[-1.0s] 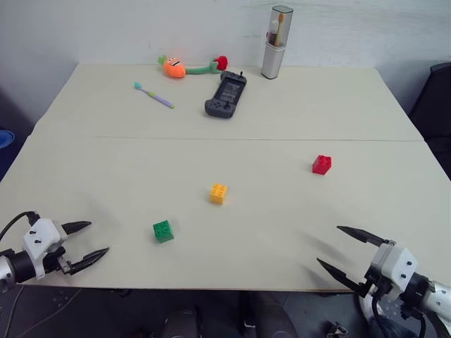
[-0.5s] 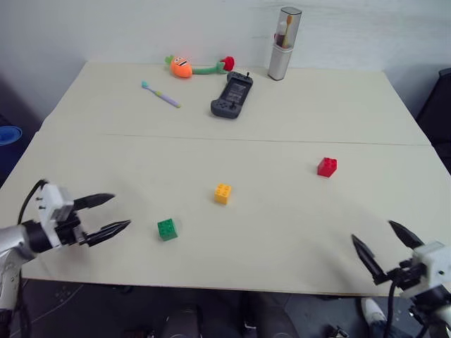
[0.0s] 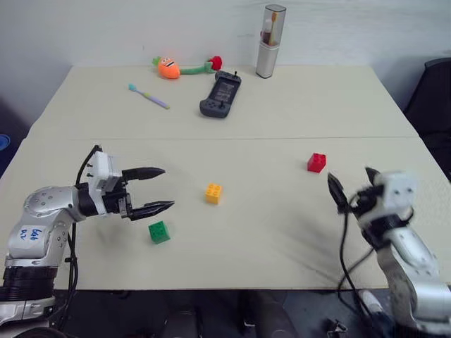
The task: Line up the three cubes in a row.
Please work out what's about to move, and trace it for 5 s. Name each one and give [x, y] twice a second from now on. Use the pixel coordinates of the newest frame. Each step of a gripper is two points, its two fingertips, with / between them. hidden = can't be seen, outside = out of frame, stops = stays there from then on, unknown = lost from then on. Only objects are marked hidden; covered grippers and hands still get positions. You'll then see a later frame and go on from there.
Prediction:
red toy brick: [316, 163] [317, 163] [319, 163] [306, 208] [297, 240] stops
green toy brick: [159, 232] [160, 232] [159, 232] [163, 231] [164, 230] [165, 230] [167, 229] [168, 230] [191, 233] [253, 240] [252, 239]
yellow toy brick: [213, 194] [214, 193] [214, 194] [218, 193] [219, 193] stops
left gripper: [166, 171]/[175, 202] [172, 174]/[182, 204] [174, 173]/[184, 204] [170, 176]/[180, 207] [168, 180]/[177, 211] [152, 196]/[159, 226] [133, 213]/[140, 243] [163, 219]/[170, 248] [189, 225]/[195, 242] [251, 230]/[253, 249] [243, 226]/[243, 251]
right gripper: [366, 167]/[328, 173] [337, 158]/[312, 163] [326, 157]/[311, 162] [304, 198]/[296, 214] [290, 231]/[291, 249] [295, 223]/[295, 252] [303, 216]/[301, 257] [303, 215]/[301, 264] [318, 221]/[313, 270] [339, 225]/[331, 274] [339, 225]/[330, 274]

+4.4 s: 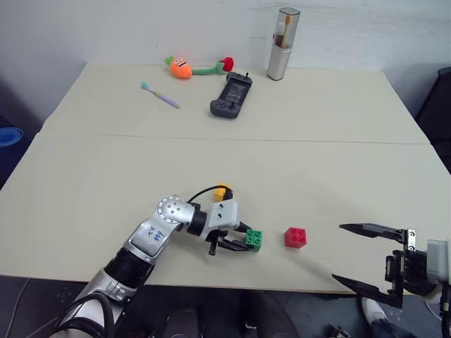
yellow toy brick: [222, 192] [222, 193] [222, 193] [224, 194] [229, 194] [229, 194] [232, 198] [212, 205] [214, 236] [203, 233] [202, 233]
left gripper: [253, 230]/[254, 249] [245, 226]/[245, 251] [236, 223]/[236, 253] [195, 213]/[196, 247] [185, 191]/[193, 222] [222, 177]/[222, 206] [231, 186]/[230, 204] [211, 196]/[210, 212] [213, 226]/[212, 244] [202, 223]/[201, 240] [170, 219]/[171, 242]
right gripper: [339, 225]/[331, 275] [339, 225]/[330, 274] [338, 225]/[330, 273] [339, 226]/[330, 272] [345, 218]/[333, 259] [347, 219]/[332, 259] [350, 225]/[332, 263] [347, 226]/[332, 266] [344, 229]/[333, 271] [340, 228]/[329, 270] [359, 226]/[350, 268]

